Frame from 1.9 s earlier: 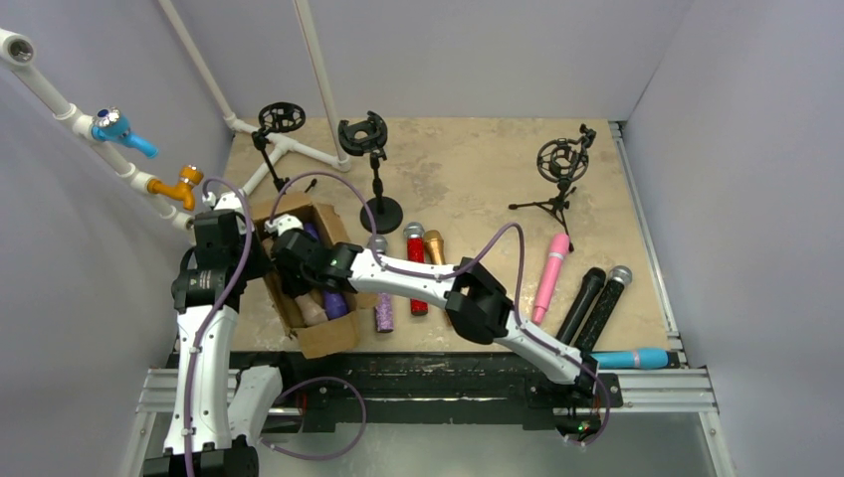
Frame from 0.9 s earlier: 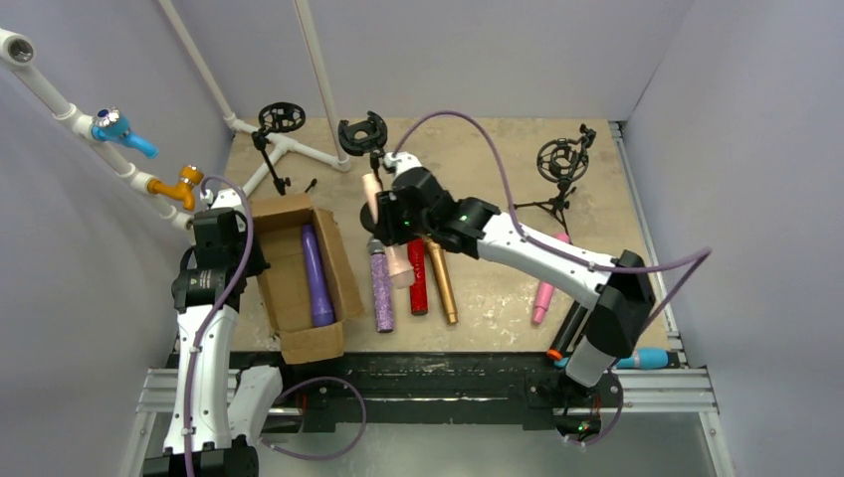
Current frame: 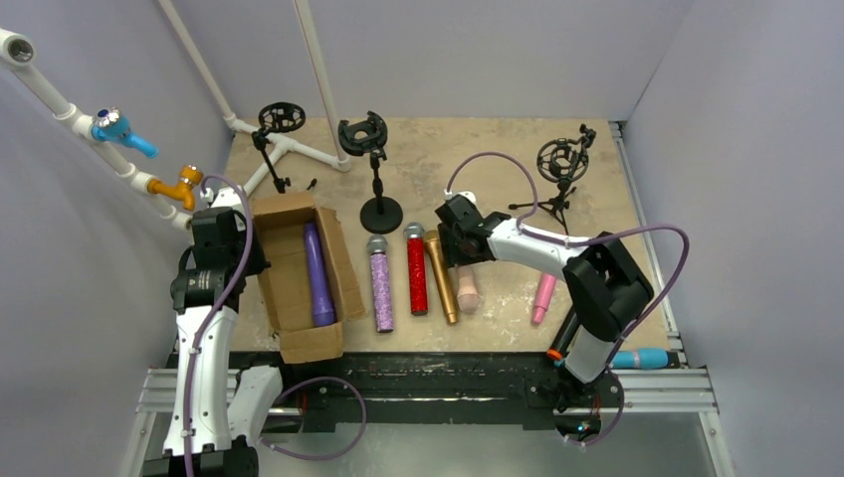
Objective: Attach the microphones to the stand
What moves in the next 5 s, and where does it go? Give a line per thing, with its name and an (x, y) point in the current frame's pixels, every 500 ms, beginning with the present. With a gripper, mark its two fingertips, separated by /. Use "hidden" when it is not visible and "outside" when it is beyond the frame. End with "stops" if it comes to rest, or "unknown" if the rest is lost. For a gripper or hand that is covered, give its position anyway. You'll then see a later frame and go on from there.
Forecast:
cardboard box: (303, 278) (303, 276) (305, 275) (309, 273) (312, 276) (310, 279) (304, 274) (290, 276) (259, 286) (212, 302) (193, 303)
solid purple microphone: (316, 275) (319, 274) (319, 274) (320, 272) (321, 275) (343, 268) (404, 234) (474, 260) (487, 274) stops
robot's left gripper: (256, 255)/(258, 254) (258, 251)/(260, 251) (258, 254)/(260, 253) (262, 255)/(264, 255) (265, 257)/(267, 256) (262, 255)/(263, 255) (253, 249)/(255, 248) (248, 250)/(250, 250) (228, 246)/(230, 247) (184, 254)/(205, 268) (210, 232)/(247, 260)
robot's right gripper: (451, 261)/(472, 257) (349, 223)/(371, 216) (305, 282)/(324, 271) (306, 280)/(325, 268) (310, 280)/(326, 269) (300, 271)/(311, 263) (367, 215)/(381, 210) (473, 260)/(486, 258) (472, 261)/(491, 258) (468, 253)/(489, 251) (465, 252)/(487, 249)

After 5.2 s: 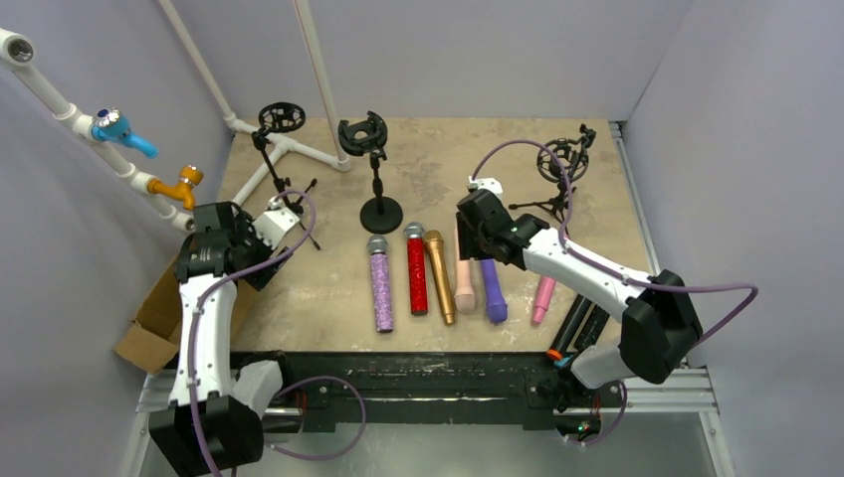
black tripod stand with shock mount: (281, 171) (281, 171) (281, 171) (281, 171) (282, 170) (289, 173) (310, 197) (315, 202) (314, 204) (323, 198) (338, 190)
black round-base stand: (373, 173) (373, 173) (373, 173) (373, 173) (373, 173) (373, 173) (373, 173) (373, 173) (373, 173) (391, 170) (415, 166)
robot's left gripper: (242, 249)/(268, 272) (236, 232)/(252, 243) (245, 215)/(278, 224) (231, 158)/(270, 161) (248, 140)/(272, 141) (271, 136)/(286, 139) (297, 163)/(307, 172) (310, 164)/(316, 177) (295, 170)/(301, 183) (297, 171)/(302, 185) (335, 156)/(338, 171)
robot's right gripper: (465, 249)/(487, 247) (462, 246)/(482, 244) (460, 243)/(481, 241) (459, 240)/(479, 238) (460, 237)/(478, 236) (463, 238)/(477, 236) (464, 239)/(477, 238) (441, 211)/(465, 209) (376, 174)/(403, 167) (366, 160)/(381, 154) (405, 148)/(419, 144)

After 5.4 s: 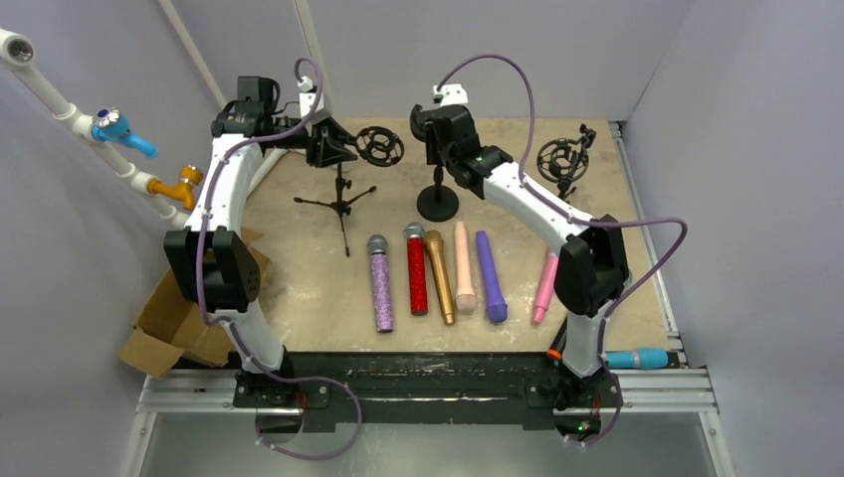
black tripod stand with shock mount: (351, 183) (365, 183) (375, 182) (385, 182) (384, 182) (380, 183) (368, 187) (363, 189) (371, 186) (379, 189) (380, 187)
robot's left gripper: (357, 141)/(359, 154) (379, 136)/(379, 149) (374, 137)/(374, 174) (359, 127)/(371, 165) (370, 135)/(380, 158) (366, 139)/(371, 149) (345, 140)/(350, 147) (348, 145)/(353, 151) (365, 141)/(369, 147) (352, 133)/(375, 162) (347, 144)/(370, 173)
robot's right gripper: (432, 148)/(448, 146) (440, 156)/(469, 154) (459, 177)/(490, 177) (478, 208)/(508, 210) (483, 217)/(512, 219) (482, 217)/(510, 220) (481, 217)/(508, 220) (481, 219)/(508, 221) (480, 221)/(508, 223) (480, 224)/(508, 225) (478, 232)/(506, 233)

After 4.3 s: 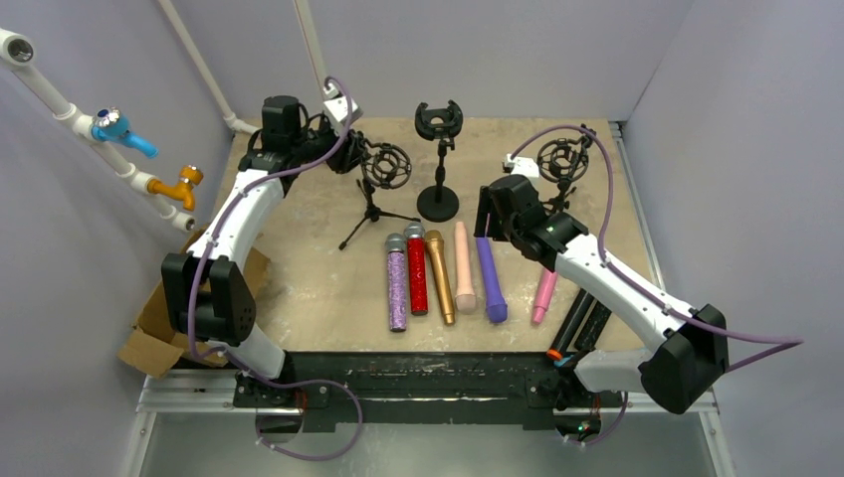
solid purple microphone: (491, 277) (491, 277) (491, 277) (491, 277) (491, 277) (492, 265) (469, 192) (396, 196) (367, 209) (352, 208) (352, 226)
robot's left gripper: (363, 143)/(371, 154) (350, 139)/(373, 168) (309, 148)/(339, 173) (284, 194)/(319, 217) (298, 192)/(328, 216) (311, 192)/(336, 219) (338, 178)/(354, 228) (326, 161)/(340, 213) (346, 169)/(343, 199) (343, 175)/(340, 189) (336, 199)/(337, 211)
robot's right gripper: (480, 222)/(508, 224) (479, 227)/(508, 229) (477, 249)/(504, 251) (484, 281)/(509, 283) (485, 291)/(501, 293) (486, 283)/(500, 284) (467, 214)/(480, 212) (402, 219)/(413, 214) (376, 232)/(386, 226) (359, 235)/(369, 230) (342, 207)/(363, 192)

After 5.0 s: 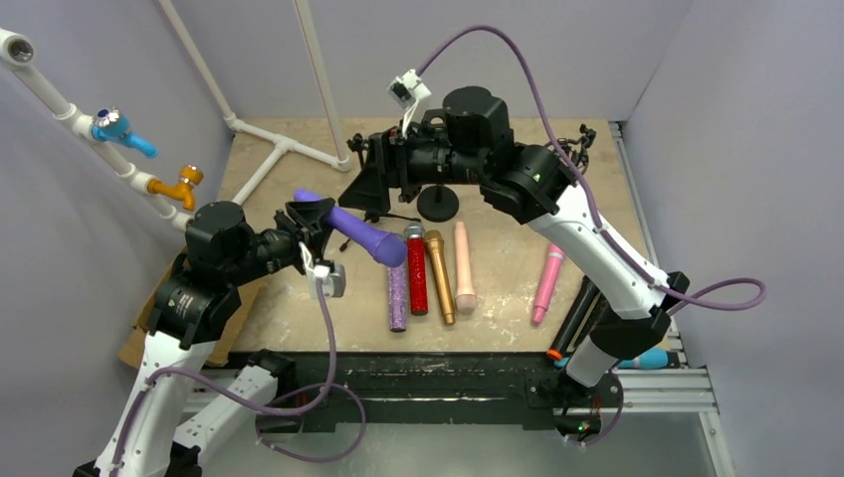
solid purple microphone: (352, 228) (356, 211) (361, 203) (370, 181) (393, 138) (403, 121) (400, 132) (393, 161) stops
robot's left gripper: (336, 204)/(337, 217) (347, 225)/(354, 237) (363, 223)/(367, 234) (354, 201)/(373, 234) (331, 193)/(359, 225) (326, 194)/(355, 223) (327, 202)/(355, 229) (329, 197)/(356, 225) (330, 194)/(358, 222) (332, 195)/(360, 222) (337, 207)/(362, 236)
robot's right gripper: (341, 197)/(365, 181) (385, 170)/(413, 143) (355, 187)/(377, 163) (355, 172)/(368, 161) (381, 112)/(401, 101) (396, 103)/(417, 95) (387, 121)/(406, 113) (377, 145)/(409, 131) (415, 120)/(448, 114) (434, 140)/(464, 138) (454, 195)/(484, 194)

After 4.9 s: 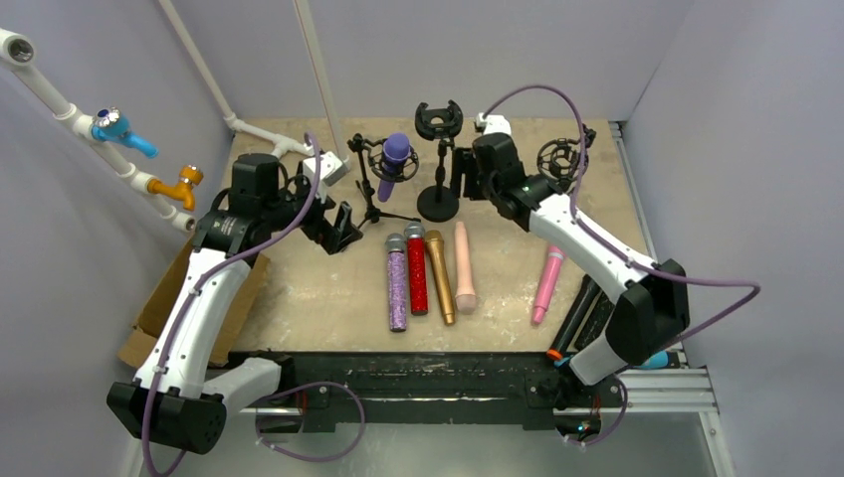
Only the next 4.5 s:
peach microphone: (464, 268) (464, 268) (465, 268) (466, 263) (455, 238) (429, 220) (406, 217) (399, 214) (387, 202) (378, 184)
robot's left gripper: (336, 204)/(362, 233) (341, 214)/(362, 248) (341, 215)/(361, 251) (343, 215)/(361, 253) (348, 214)/(349, 269) (388, 231)/(376, 257) (414, 199)/(401, 216) (404, 195)/(399, 202) (368, 171)/(373, 188) (382, 197)/(389, 214)
robot's right gripper: (452, 182)/(481, 181) (442, 263)/(470, 260) (456, 281)/(480, 280) (464, 282)/(477, 282) (451, 253)/(464, 252) (432, 247)/(442, 243) (411, 247)/(419, 242) (408, 240)/(416, 233) (417, 193)/(439, 162) (416, 196)/(433, 155)

